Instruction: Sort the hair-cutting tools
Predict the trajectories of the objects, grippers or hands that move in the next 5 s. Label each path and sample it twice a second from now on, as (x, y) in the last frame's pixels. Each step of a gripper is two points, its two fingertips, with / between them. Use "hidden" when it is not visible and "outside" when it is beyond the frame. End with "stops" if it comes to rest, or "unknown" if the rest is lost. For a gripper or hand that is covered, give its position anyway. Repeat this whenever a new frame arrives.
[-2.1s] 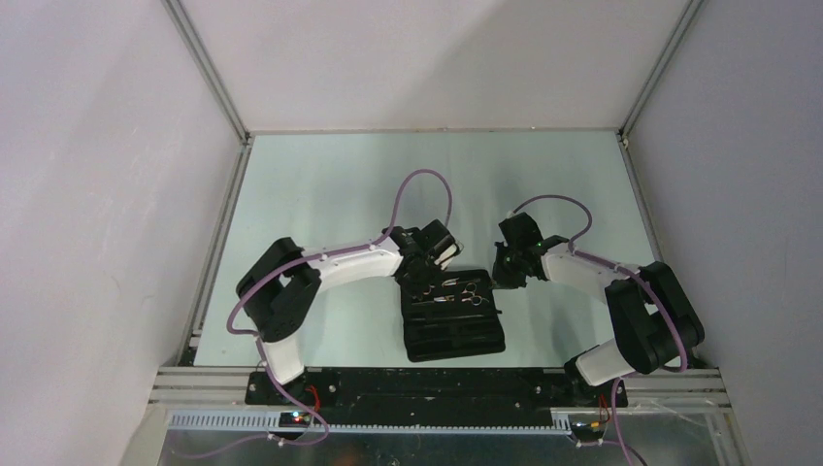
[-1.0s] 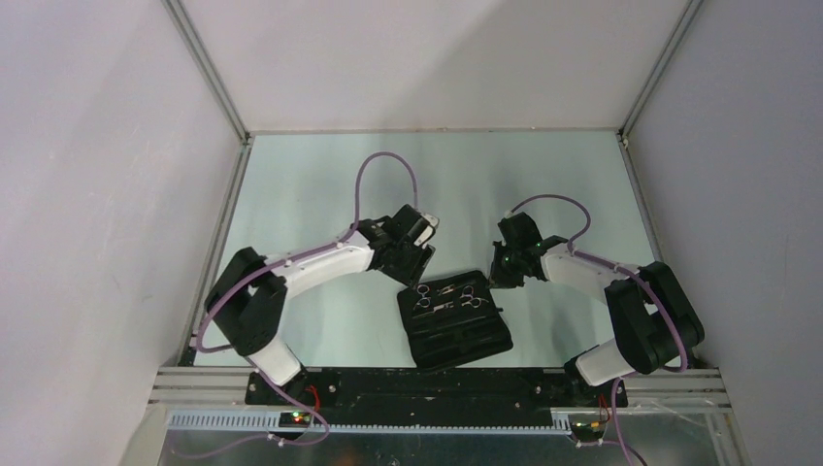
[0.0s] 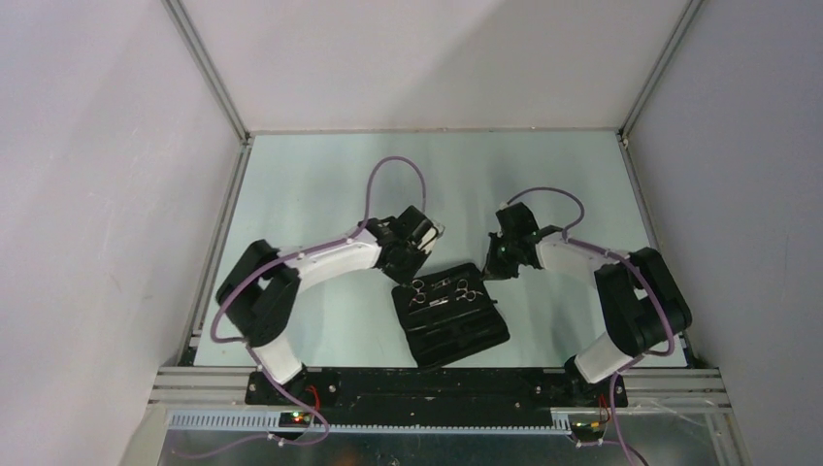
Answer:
black zippered tool case: (450, 315) (446, 301) (446, 301) (449, 301) (447, 300) (439, 297) (431, 295) (428, 295) (431, 294) (415, 293) (398, 292)
silver scissors: (453, 297) (439, 279) (438, 281) (440, 283) (440, 283) hidden hidden hidden hidden hidden hidden
silver scissors: (430, 288) (414, 288) (414, 293) (418, 297) (418, 297) hidden hidden hidden hidden hidden hidden
robot's left gripper: (406, 282)/(406, 282) (392, 293)/(392, 293) (398, 306)/(398, 306) (386, 288)/(409, 281) (406, 290)/(424, 286) (414, 294)/(429, 289) (389, 296)/(402, 286) (399, 297)/(412, 289) (410, 302)/(416, 299) (408, 298)/(415, 296) (385, 275)/(396, 272)
robot's right gripper: (483, 277)/(483, 277) (469, 241)/(483, 244) (482, 283)/(501, 294) (482, 295)/(500, 310) (465, 295)/(483, 307) (440, 275)/(457, 284) (418, 276)/(436, 285) (416, 283)/(424, 288) (441, 232)/(456, 236) (445, 253)/(458, 254) (445, 294)/(452, 294)

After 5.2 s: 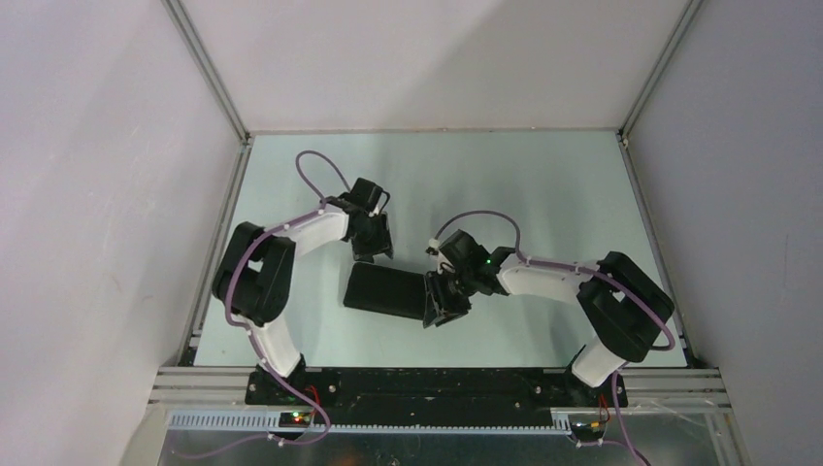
black zippered tool case: (392, 292) (392, 292) (397, 293) (402, 295) (402, 284) (400, 272) (404, 265) (410, 264) stops
robot's left gripper: (374, 260)/(391, 256) (335, 233)/(368, 218) (351, 305)/(379, 288) (365, 304)/(383, 287) (378, 258)/(401, 242) (377, 286)/(401, 272) (393, 280)/(401, 275) (400, 280)/(405, 276) stops
robot's right gripper: (426, 323)/(436, 322) (428, 295)/(445, 289) (417, 276)/(429, 268) (430, 289)/(431, 288) (430, 289)/(430, 289) (428, 276)/(428, 276) (429, 278)/(434, 277) (419, 298)/(429, 296) (412, 308)/(421, 307) (417, 308)/(422, 308) (432, 306)/(432, 306)

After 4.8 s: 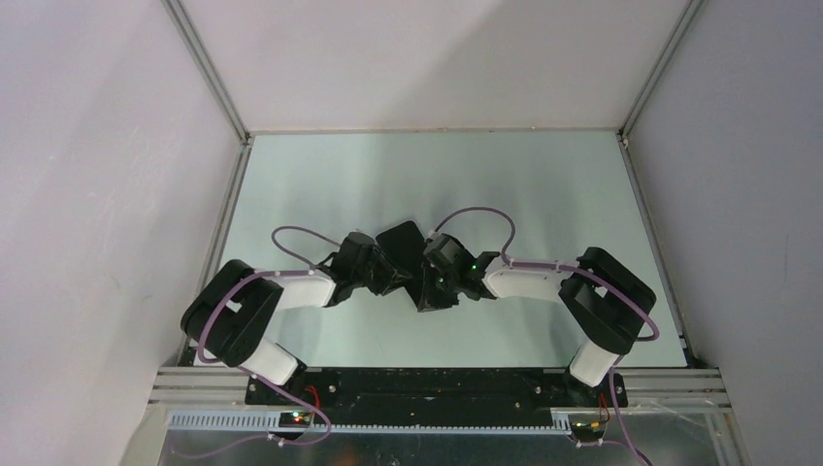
black zippered tool case: (411, 264) (415, 263) (418, 266) (405, 265) (405, 265) (407, 263) (411, 252) (410, 238) stops
robot's left gripper: (405, 281)/(409, 276) (405, 280)/(409, 276) (372, 276)/(395, 257) (384, 306)/(403, 287) (400, 300)/(403, 296) (402, 298)/(405, 296) (397, 277)/(399, 275) (365, 283)/(389, 267) (347, 288)/(374, 267) (347, 291)/(373, 270) (359, 294)/(384, 272)
robot's right gripper: (421, 308)/(421, 308) (443, 312)/(443, 312) (437, 318)/(437, 318) (416, 310)/(416, 310) (419, 309)/(419, 309) (444, 302)/(444, 302) (454, 309)/(454, 309) (431, 298)/(444, 292) (412, 286)/(424, 279) (417, 283)/(421, 281) (416, 284)/(416, 284)

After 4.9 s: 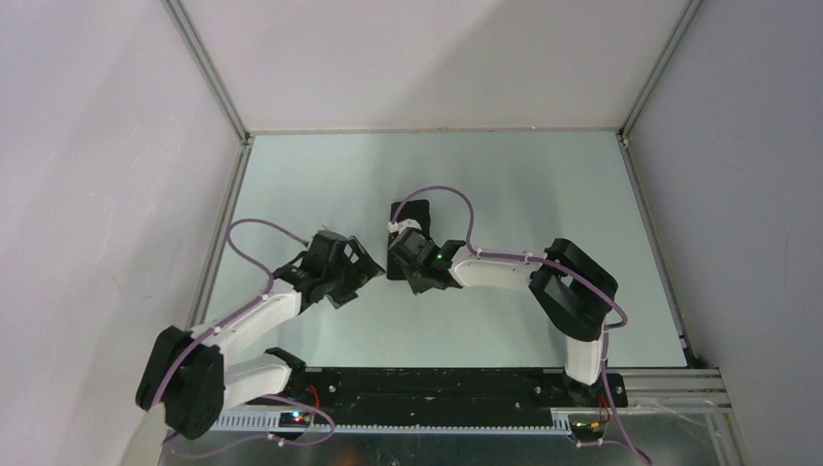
black zippered tool case: (409, 239) (408, 246) (411, 247) (414, 249) (416, 253) (418, 256) (417, 257) (420, 257) (424, 257) (424, 262) (421, 269)
robot's left gripper: (357, 293)/(382, 271) (378, 286)/(396, 269) (390, 282)/(395, 277) (395, 281)/(400, 276) (393, 276)/(400, 271) (357, 286)/(379, 268) (384, 291)/(394, 279) (394, 287)/(396, 285) (399, 284)/(401, 282) (398, 282)/(399, 280) (356, 280)/(374, 261)
robot's right gripper: (417, 284)/(417, 284) (411, 288)/(411, 288) (416, 291)/(416, 291) (431, 286)/(431, 286) (437, 285)/(437, 285) (409, 293)/(409, 293) (400, 299)/(400, 299) (408, 298)/(408, 298) (426, 285)/(426, 285) (454, 273)/(454, 273) (425, 295)/(425, 295)

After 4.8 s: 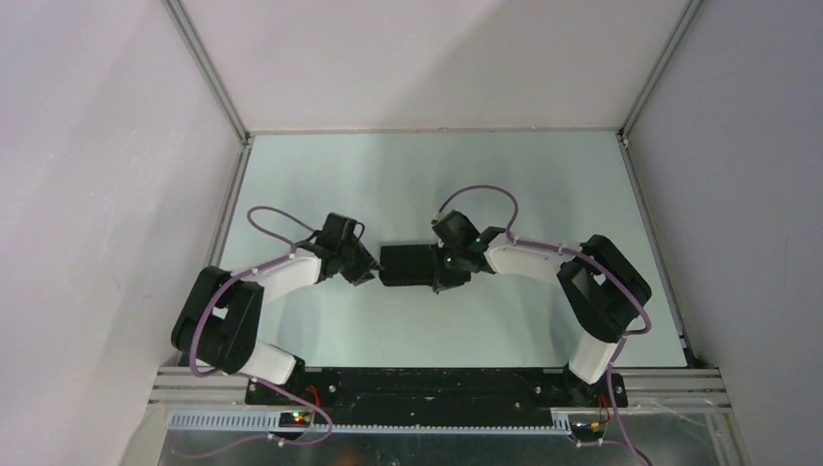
black zippered tool case: (423, 265) (417, 273) (418, 273) (420, 270) (414, 267) (407, 264) (402, 260) (402, 259) (405, 257) (411, 255) (413, 255)
robot's left gripper: (372, 275)/(380, 267) (358, 297)/(379, 274) (386, 286)/(397, 274) (392, 282)/(397, 274) (393, 279)/(397, 273) (372, 273)/(393, 252) (380, 297)/(397, 282) (396, 293)/(400, 289) (401, 290)/(404, 288) stops
robot's right gripper: (436, 289)/(436, 289) (413, 298)/(413, 298) (412, 299)/(412, 299) (426, 298)/(426, 298) (462, 298)/(462, 298) (431, 306)/(431, 306) (407, 299)/(407, 299) (408, 301)/(408, 301) (427, 295)/(427, 295) (455, 279)/(455, 279) (453, 285)/(453, 285)

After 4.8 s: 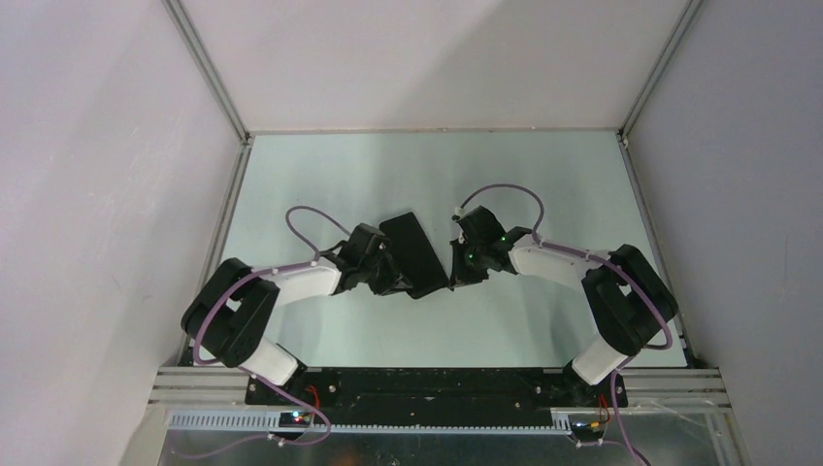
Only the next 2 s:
robot's left gripper: (406, 287)/(408, 286) (359, 282)/(391, 271) (272, 233)/(309, 221) (227, 268)/(264, 250) (223, 269)/(261, 248)
robot's right gripper: (452, 284)/(452, 284) (476, 264)/(494, 264) (550, 228)/(590, 236) (584, 240)/(629, 251) (601, 240)/(645, 256)

